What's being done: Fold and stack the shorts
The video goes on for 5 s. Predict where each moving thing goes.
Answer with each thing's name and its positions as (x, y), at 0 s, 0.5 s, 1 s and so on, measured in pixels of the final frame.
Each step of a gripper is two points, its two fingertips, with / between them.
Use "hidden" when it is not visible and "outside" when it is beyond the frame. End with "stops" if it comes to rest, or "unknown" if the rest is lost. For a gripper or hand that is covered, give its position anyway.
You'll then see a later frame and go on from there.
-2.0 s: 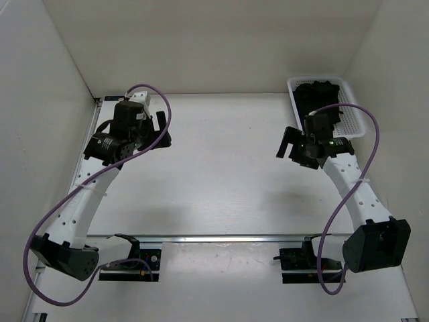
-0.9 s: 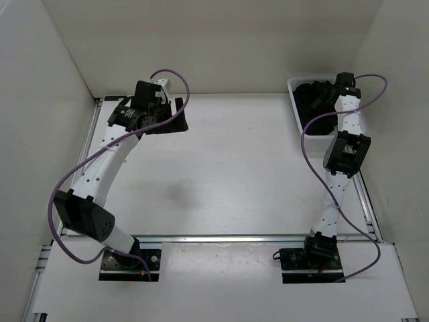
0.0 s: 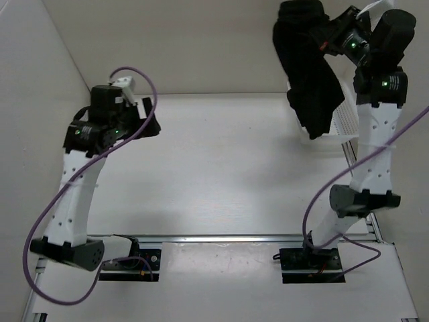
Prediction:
black shorts: (308, 67) (233, 205) (223, 207) (223, 207) (222, 201) (177, 118) (188, 143) (190, 160) stops
robot's left gripper: (136, 130)/(160, 127) (130, 139)/(153, 132) (165, 190)/(185, 184) (153, 212)/(169, 197) (162, 190)/(163, 189) (125, 92)/(126, 91) (164, 150)/(181, 143) (143, 144)/(156, 135) (131, 170)/(143, 159) (172, 190)/(192, 184) (184, 205)/(205, 207)
robot's right gripper: (311, 28)/(311, 28) (230, 156)/(246, 156) (234, 175)/(253, 176) (198, 163)/(216, 161) (201, 158)/(201, 158) (213, 70)/(213, 70) (259, 125)/(276, 128) (256, 150)/(272, 155) (241, 175)/(259, 186) (241, 159)/(255, 169) (248, 167)/(250, 168)

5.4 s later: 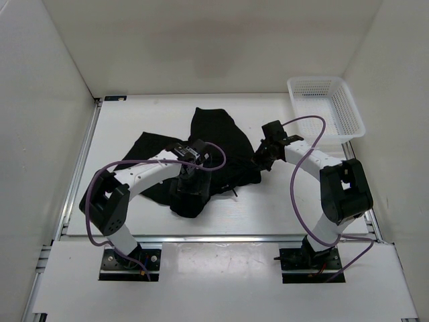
black shorts: (191, 163) (192, 158) (179, 120) (192, 136) (222, 161) (237, 173) (237, 170) (236, 152) (234, 162) (233, 167) (234, 166)
robot's left gripper: (183, 198)/(204, 200) (199, 193)/(199, 193) (142, 100)/(142, 100) (192, 134)/(192, 134) (214, 162)/(224, 163) (163, 199)/(183, 191) (170, 198)/(181, 193) (170, 159)/(170, 159) (154, 164)/(170, 158) (151, 192)/(162, 187) (169, 202)/(169, 201)
robot's right gripper: (250, 168)/(250, 168) (250, 165)/(250, 165) (215, 78)/(215, 78) (246, 93)/(246, 93) (270, 117)/(281, 123) (272, 194)/(287, 206) (277, 209)/(286, 220) (283, 179)/(283, 179) (284, 202)/(284, 202) stops

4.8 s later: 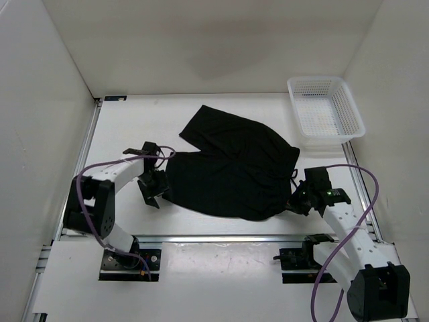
robot's left gripper: (159, 207)/(172, 200) (168, 188)/(168, 188) (159, 189)/(161, 188) (155, 170)/(166, 165) (170, 164)/(178, 161) (177, 164)/(177, 164) (169, 168)/(169, 168) (155, 216)/(165, 210) (162, 204)/(162, 204) (162, 181)/(163, 180) (160, 209)/(166, 206)

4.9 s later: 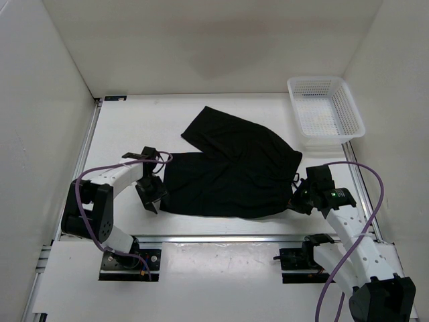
robot's left gripper: (157, 212)/(168, 206) (163, 206)/(163, 206) (163, 174)/(163, 174) (164, 167)/(175, 162) (167, 171)/(180, 166) (172, 175)/(178, 173) (173, 175)/(173, 175) (167, 174)/(180, 171) (176, 175)/(177, 174) (173, 173)/(176, 172) (171, 177)/(176, 175)

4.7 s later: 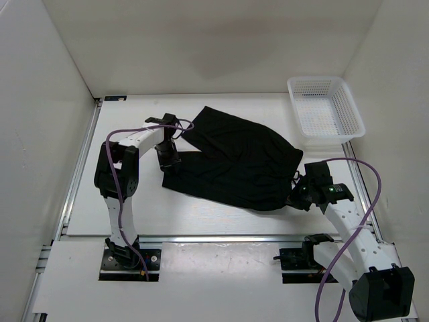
black shorts: (236, 162) (236, 162) (234, 158) (231, 159) (230, 181) (229, 182) (229, 182) (229, 182) (227, 183) stops
robot's left gripper: (171, 175)/(177, 174) (173, 176)/(173, 176) (168, 172)/(168, 172) (154, 163)/(154, 163) (142, 194)/(158, 185) (179, 140)/(185, 138) (192, 140)/(202, 137) (198, 145)/(198, 145) (183, 156)/(183, 156) (166, 161)/(183, 156) (173, 156)/(187, 152)
robot's right gripper: (285, 202)/(285, 202) (285, 202)/(285, 202) (287, 202)/(287, 202) (289, 183)/(289, 183) (286, 206)/(300, 216) (288, 186)/(291, 189) (288, 175)/(297, 181) (288, 173)/(297, 180) (287, 173)/(295, 179) (284, 172)/(295, 180) (284, 169)/(293, 176)

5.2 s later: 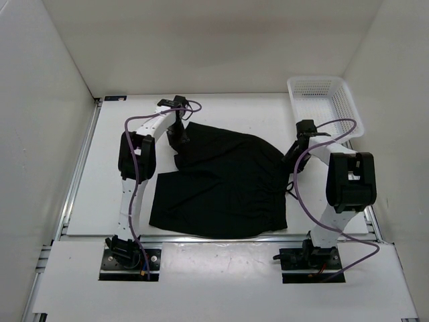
black shorts: (224, 183) (213, 179) (216, 178) (220, 176) (220, 177) (221, 177) (221, 177) (221, 177) (221, 175) (221, 172) (221, 170)
white plastic basket: (325, 110) (313, 104) (320, 109) (320, 109) (320, 109) (324, 109) stops
robot's left gripper: (180, 154)/(180, 154) (164, 143)/(164, 143) (166, 145)/(166, 145) (167, 148)/(173, 145) (165, 144)/(175, 140) (163, 148)/(173, 145) (152, 148)/(166, 143) (156, 193)/(168, 188) (168, 187)/(179, 183) (168, 169)/(180, 164) (152, 194)/(164, 187)
robot's right gripper: (283, 167)/(289, 172) (269, 155)/(272, 157) (277, 155)/(281, 158) (278, 146)/(295, 155) (275, 129)/(275, 129) (296, 130)/(296, 130) (279, 122)/(292, 128) (284, 169)/(291, 173) (275, 201)/(284, 212) stops

